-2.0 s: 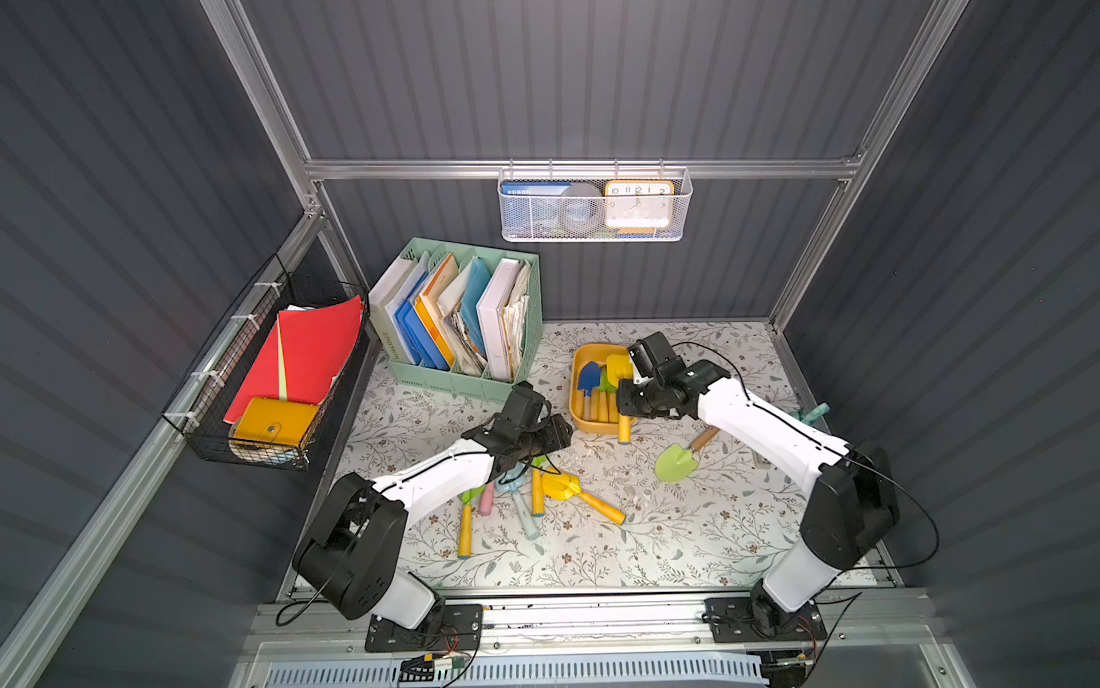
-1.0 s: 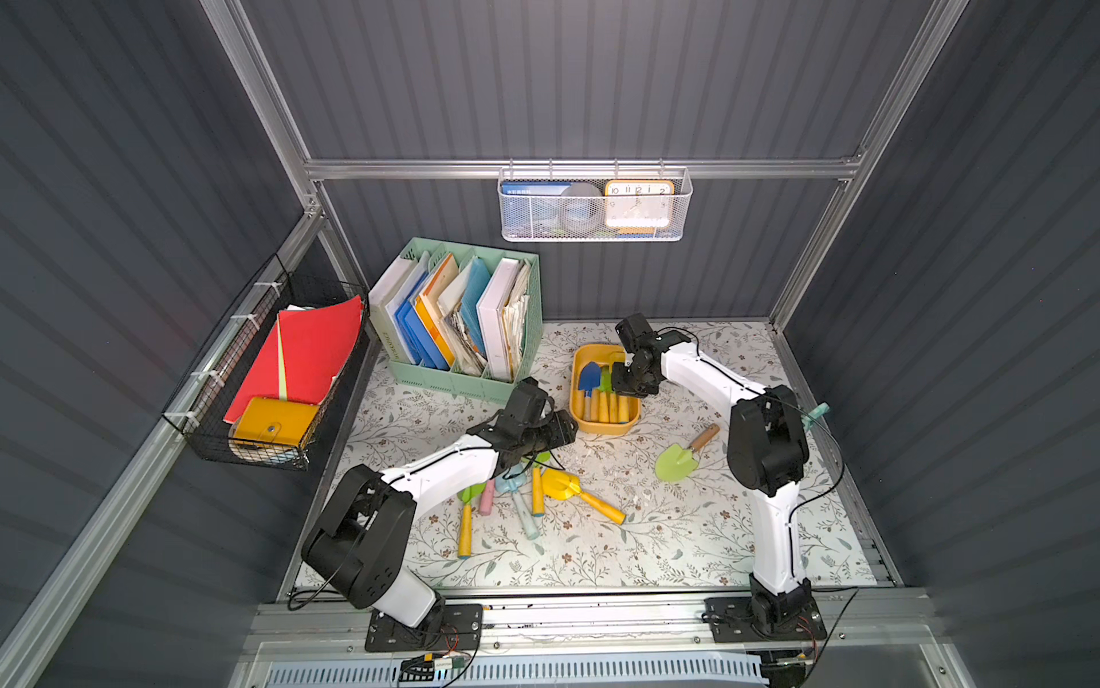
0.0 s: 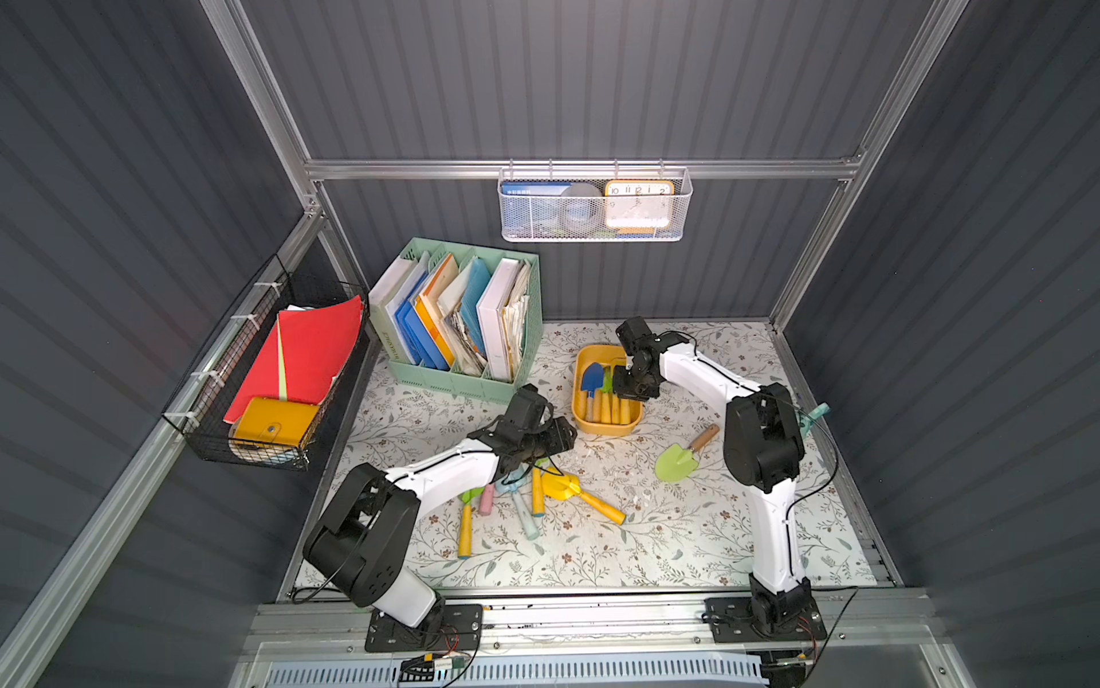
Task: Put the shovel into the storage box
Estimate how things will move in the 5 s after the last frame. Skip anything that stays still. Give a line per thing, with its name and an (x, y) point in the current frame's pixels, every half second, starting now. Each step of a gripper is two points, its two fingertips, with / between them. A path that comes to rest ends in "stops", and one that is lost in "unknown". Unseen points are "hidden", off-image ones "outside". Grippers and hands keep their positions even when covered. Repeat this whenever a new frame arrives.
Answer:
green shovel with yellow handle: (538, 475) (538, 475) (538, 475) (538, 475) (538, 475) (538, 475) (538, 474) (538, 468) (542, 455) (557, 420) (595, 382)
robot's left gripper: (553, 440)/(575, 433) (554, 440)/(576, 433) (551, 442)/(573, 435) (547, 444)/(570, 436) (544, 447)/(566, 438) (533, 456)/(554, 448) (516, 469)/(533, 461) (527, 477)/(542, 471) (533, 471)/(541, 468) (558, 425)/(567, 423) (591, 390)/(599, 389)
robot's right gripper: (619, 395)/(628, 396) (620, 392)/(630, 393) (625, 399)/(639, 401) (629, 418)/(644, 420) (632, 431)/(648, 434) (643, 463)/(660, 466) (628, 463)/(645, 466) (626, 464)/(642, 467) (625, 466)/(641, 469) (628, 461)/(644, 464) (634, 458)/(650, 461)

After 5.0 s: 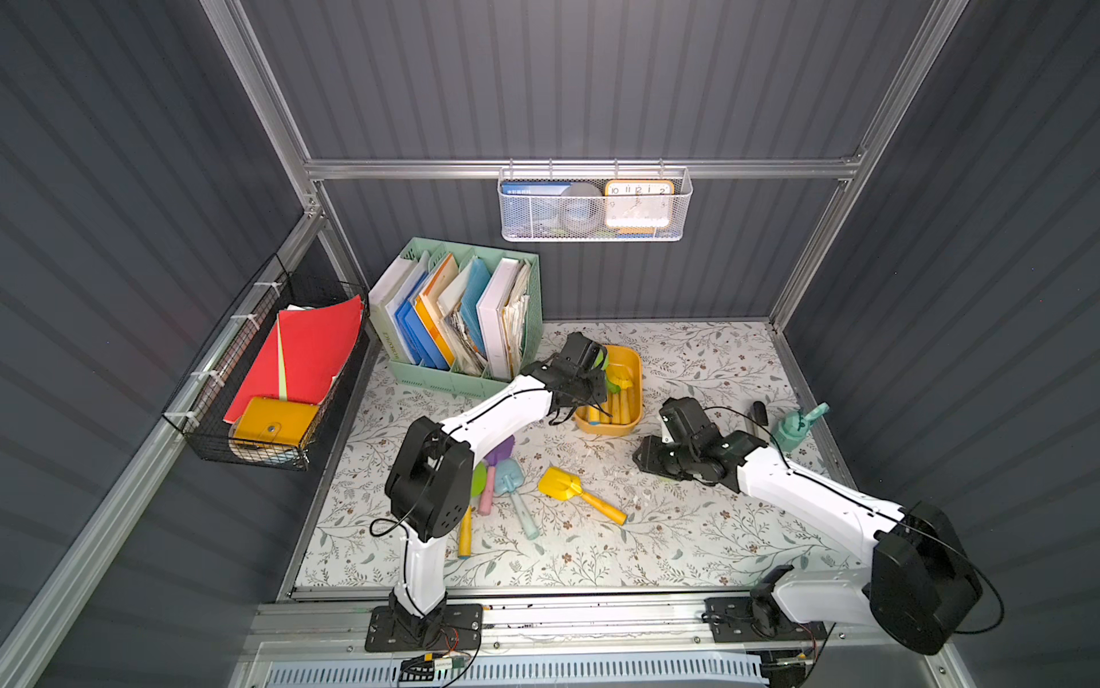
robot's left gripper: (591, 390)/(599, 389) (590, 384)/(598, 383) (591, 389)/(601, 388) (585, 388)/(601, 387) (577, 385)/(597, 383) (561, 409)/(584, 407) (538, 437)/(561, 432) (524, 451)/(548, 443) stops
robot's right gripper: (634, 458)/(650, 461) (635, 462)/(652, 466) (635, 464)/(651, 468) (637, 466)/(654, 469) (634, 461)/(653, 464) (633, 459)/(653, 462) (618, 465)/(638, 466) (597, 474)/(617, 472) (590, 488)/(610, 483) (589, 494)/(608, 488) (585, 506)/(598, 499)

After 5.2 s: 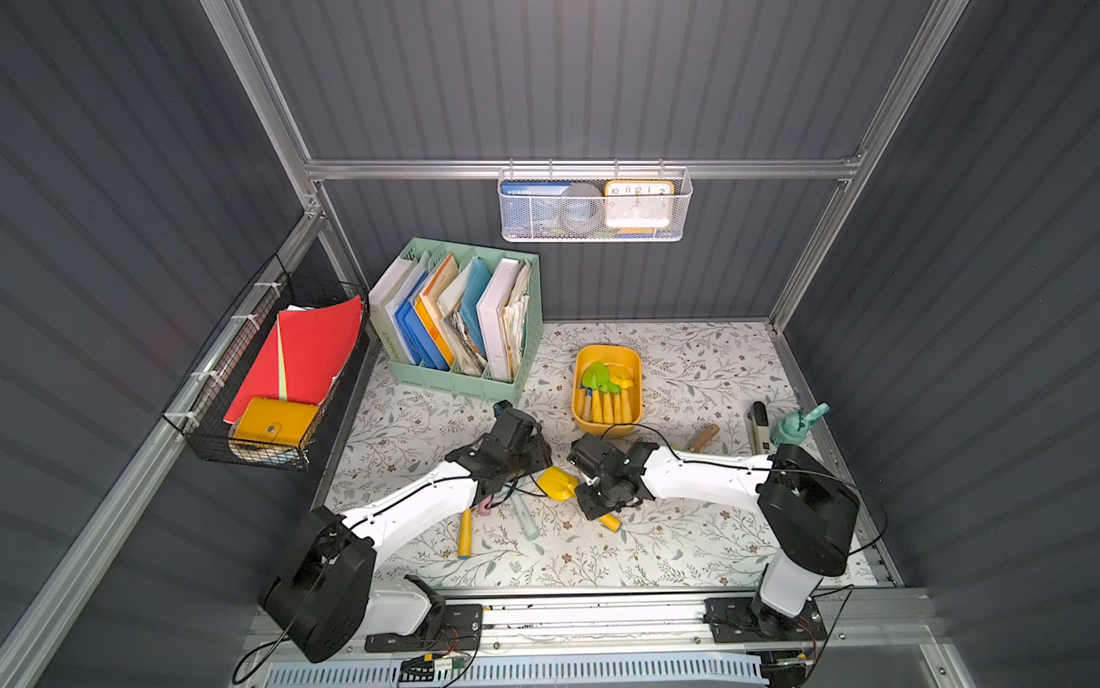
yellow shovel: (576, 497) (580, 496) (586, 487) (597, 464) (609, 435) (615, 387) stops
robot's right gripper: (584, 507)/(596, 501) (586, 505)/(594, 500) (592, 499)/(599, 495) (599, 483)/(606, 479) (615, 444)/(623, 443) (614, 393)/(622, 394) (611, 392)/(618, 394) (611, 393)/(618, 395) (608, 394)/(621, 396) (613, 399)/(628, 402) (610, 441)/(625, 442)

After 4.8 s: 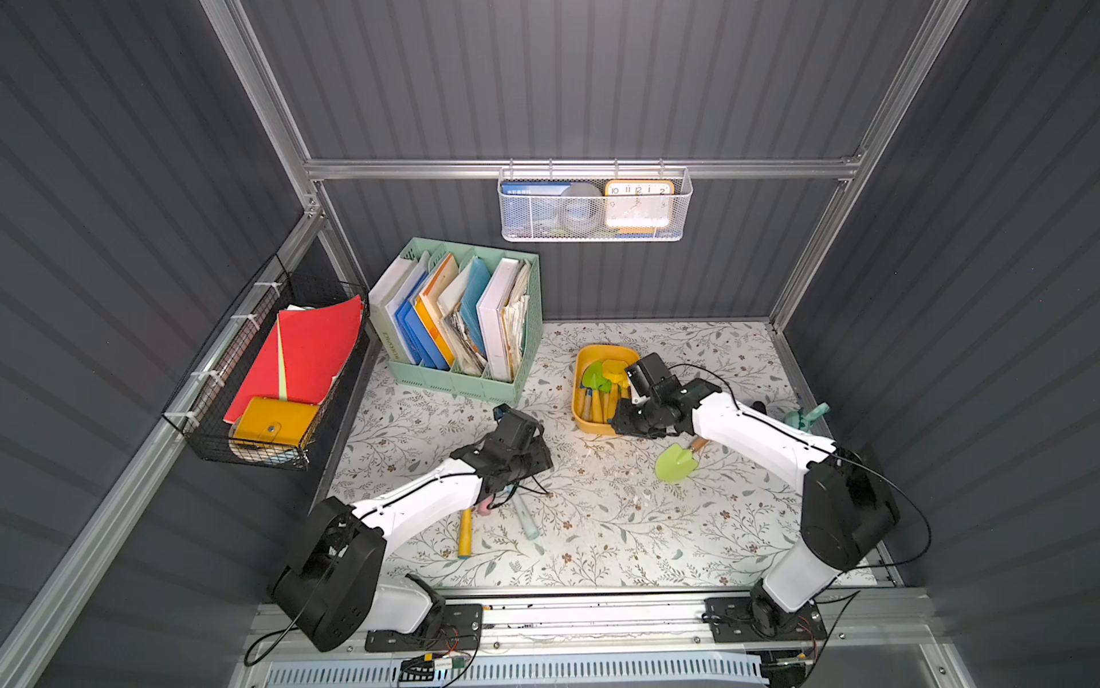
purple shovel with pink handle: (493, 471) (493, 471) (493, 471) (493, 471) (498, 470) (503, 468) (507, 464) (519, 445) (555, 416) (587, 387) (593, 386)
robot's left gripper: (524, 462)/(548, 451) (499, 467)/(526, 454) (484, 465)/(510, 451) (483, 470)/(507, 458) (495, 468)/(512, 460) (501, 469)/(508, 466) (501, 467)/(508, 465) (514, 447)/(521, 445) (555, 417)/(562, 415) (586, 382)/(593, 381) (592, 388)/(598, 387)
robot's right gripper: (612, 424)/(627, 426) (610, 463)/(625, 464) (602, 466)/(617, 466) (604, 470)/(619, 471) (603, 470)/(618, 471) (604, 471)/(619, 471) (606, 471)/(621, 471) (612, 467)/(627, 467) (628, 467)/(643, 469) (634, 473)/(649, 475) (635, 475)/(650, 478)

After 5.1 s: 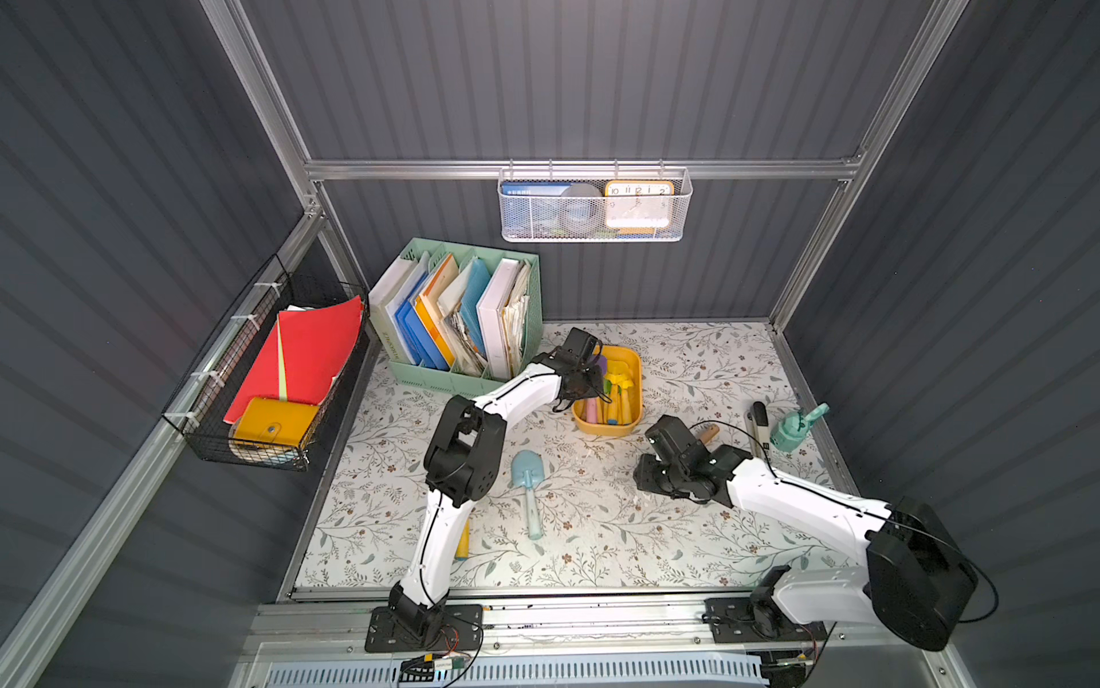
robot's left gripper: (592, 388)/(598, 387) (583, 389)/(601, 387) (573, 385)/(594, 383) (550, 412)/(574, 408) (515, 442)/(544, 433) (485, 471)/(512, 457) (454, 506)/(482, 482) (459, 518)/(482, 498) (477, 506)/(491, 494) (486, 487)/(492, 482) (482, 474)/(503, 462)
robot's right gripper: (635, 475)/(650, 477) (635, 475)/(650, 477) (633, 471)/(651, 474) (625, 466)/(644, 466) (604, 470)/(623, 469) (585, 475)/(604, 472) (586, 478)/(604, 475) (587, 477)/(606, 474) (588, 475)/(607, 472) (591, 474)/(609, 471) (601, 465)/(620, 464)

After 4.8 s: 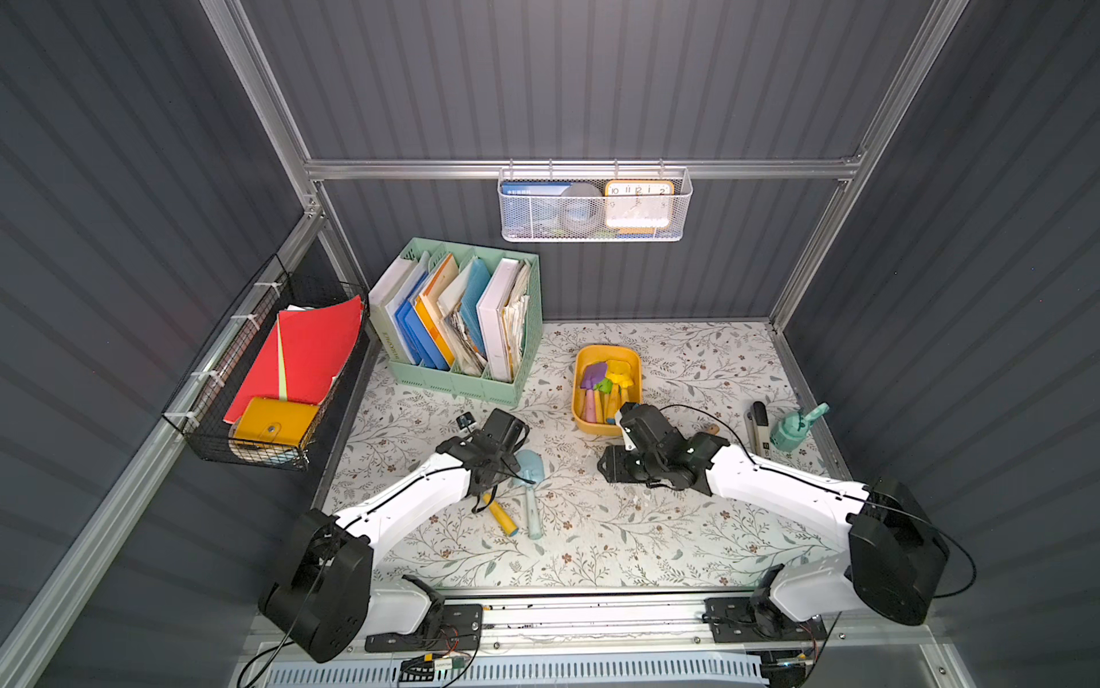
green shovel with yellow handle: (486, 497) (487, 496) (490, 492) (508, 462) (548, 425) (591, 385) (602, 378) stops
robot's left gripper: (493, 469)/(498, 466) (474, 501)/(496, 486) (490, 506)/(497, 501) (504, 469)/(512, 464) (550, 430)/(558, 428) (587, 390)/(595, 389) (599, 390)/(607, 389) (596, 392)/(609, 391) (587, 390)/(603, 389) (569, 402)/(589, 399) (544, 433)/(567, 428)
robot's right gripper: (598, 467)/(617, 466) (601, 465)/(620, 464) (603, 468)/(621, 468) (604, 467)/(622, 467) (619, 463)/(638, 465) (633, 464)/(651, 468) (634, 467)/(652, 470) (634, 467)/(652, 471) (633, 466)/(652, 469) (628, 464)/(647, 468) (615, 467)/(634, 469)

